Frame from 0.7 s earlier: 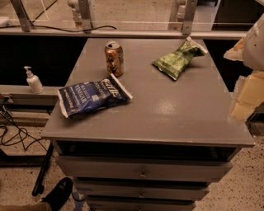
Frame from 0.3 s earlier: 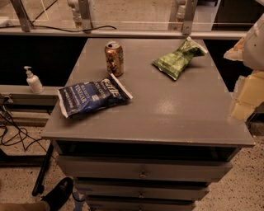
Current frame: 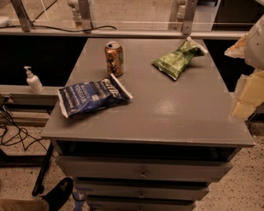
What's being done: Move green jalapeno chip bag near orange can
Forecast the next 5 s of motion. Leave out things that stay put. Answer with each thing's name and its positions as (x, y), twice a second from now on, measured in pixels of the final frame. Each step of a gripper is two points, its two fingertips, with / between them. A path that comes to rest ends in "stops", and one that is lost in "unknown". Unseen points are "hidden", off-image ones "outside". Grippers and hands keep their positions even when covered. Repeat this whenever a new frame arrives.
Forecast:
green jalapeno chip bag: (179, 59) (179, 59) (179, 59) (179, 59) (179, 59) (179, 57) (176, 55) (172, 54) (164, 54) (154, 53) (144, 56)
robot gripper: (225, 54)/(233, 120) (220, 44)/(224, 109) (211, 23)/(207, 84) (194, 19)/(190, 72) (186, 25)/(182, 70) (182, 34)/(179, 71) (179, 44)/(177, 64) (175, 49)/(174, 56) (166, 47)/(165, 55) (157, 46)/(155, 55) (147, 49)/(146, 58)

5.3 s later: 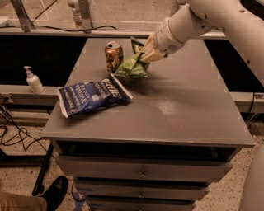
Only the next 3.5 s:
green jalapeno chip bag: (138, 59) (133, 61) (130, 59) (128, 58) (128, 59) stops
orange can: (114, 59) (112, 57) (108, 55) (106, 53) (105, 53) stops
robot gripper: (141, 52)/(140, 60) (136, 53)/(134, 62) (133, 52)/(131, 60) (131, 50)/(129, 61) (129, 48)/(128, 67) (127, 45)/(127, 73) (127, 39)/(130, 78) (147, 32)/(150, 76)

